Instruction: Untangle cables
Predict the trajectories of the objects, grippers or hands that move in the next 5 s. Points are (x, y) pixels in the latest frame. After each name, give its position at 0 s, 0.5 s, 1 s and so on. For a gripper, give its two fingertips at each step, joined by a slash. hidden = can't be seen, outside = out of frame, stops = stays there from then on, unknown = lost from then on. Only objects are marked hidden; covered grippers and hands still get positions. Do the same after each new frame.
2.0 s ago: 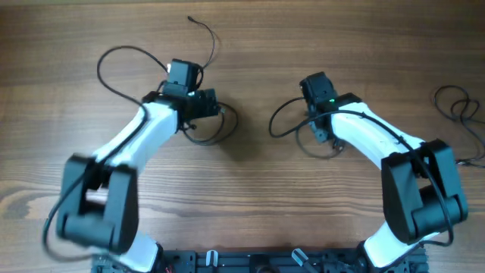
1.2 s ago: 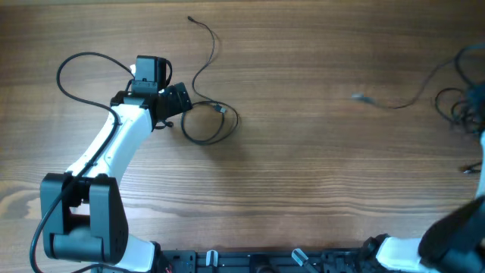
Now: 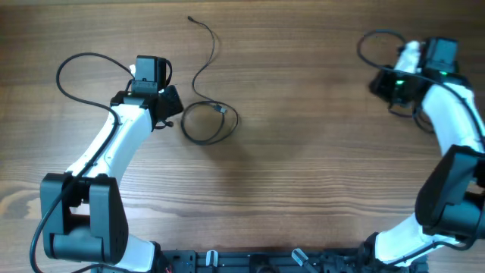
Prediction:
thin black looped cable: (210, 108) (210, 108) (210, 108) (210, 108) (211, 110) (211, 110) (208, 112) (211, 132) (213, 145) stops
robot's left gripper: (158, 107)/(173, 102) (159, 93)/(160, 92) (194, 30)/(215, 24) (217, 38)/(218, 38) (194, 69)/(202, 68) (202, 25)/(227, 24) (213, 42)/(213, 42) (192, 100)/(193, 99) (164, 100)/(173, 97) (108, 119)/(131, 92) (108, 119)/(131, 92)
robot's right gripper: (369, 85)/(369, 85) (273, 87)/(304, 91) (275, 86)/(306, 90) (275, 86)/(306, 91) (275, 87)/(306, 91) (275, 87)/(306, 91) (275, 87)/(306, 91) (274, 85)/(303, 94) (225, 148)/(244, 151) (195, 145)/(211, 144) (195, 130)/(203, 145)

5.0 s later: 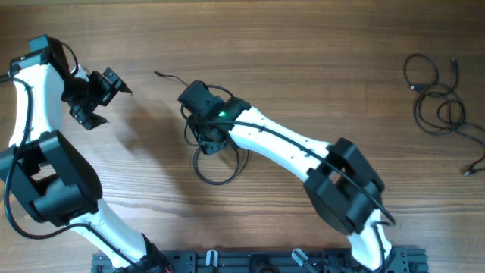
thin black looped cable: (211, 143) (211, 144) (230, 123) (248, 101) (267, 80) (405, 76) (376, 92) (359, 102) stops
robot's right gripper: (195, 130)/(203, 145) (208, 145)/(208, 145) (247, 119)/(253, 121) (233, 121)/(233, 121) outside (383, 27)/(383, 27) (361, 58)/(363, 59) (351, 89)/(384, 102) (358, 43)/(391, 52) (358, 41)/(391, 51) (444, 4)/outside

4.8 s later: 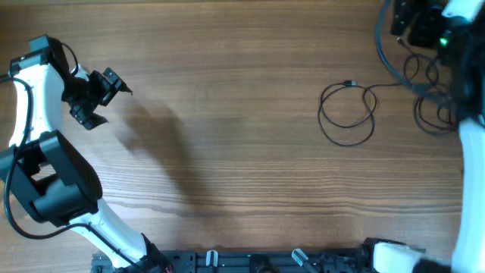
robot's left gripper: (108, 119)/(131, 91) (108, 119)/(131, 91) (108, 119)/(131, 91) (108, 119)/(131, 91) (108, 119)/(131, 91) (108, 119)/(131, 91) (108, 119)/(131, 91) (108, 119)/(131, 91) (106, 116)/(129, 88) (91, 95)/(121, 68) (161, 110)/(191, 101)
robot's right gripper: outside/(451, 3) (434, 48)/outside (364, 151)/(406, 156) (359, 161)/(398, 164) (382, 131)/(431, 129) (354, 140)/(397, 137) (358, 138)/(400, 139) stops

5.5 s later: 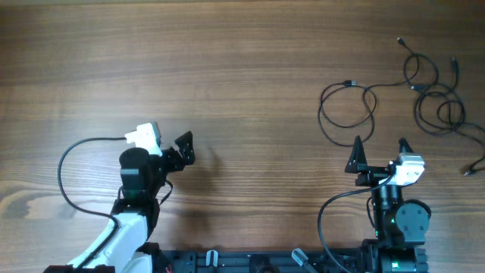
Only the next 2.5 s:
robot's left gripper: (159, 140)/(190, 134) (155, 168)/(186, 161) (136, 144)/(176, 147) stops

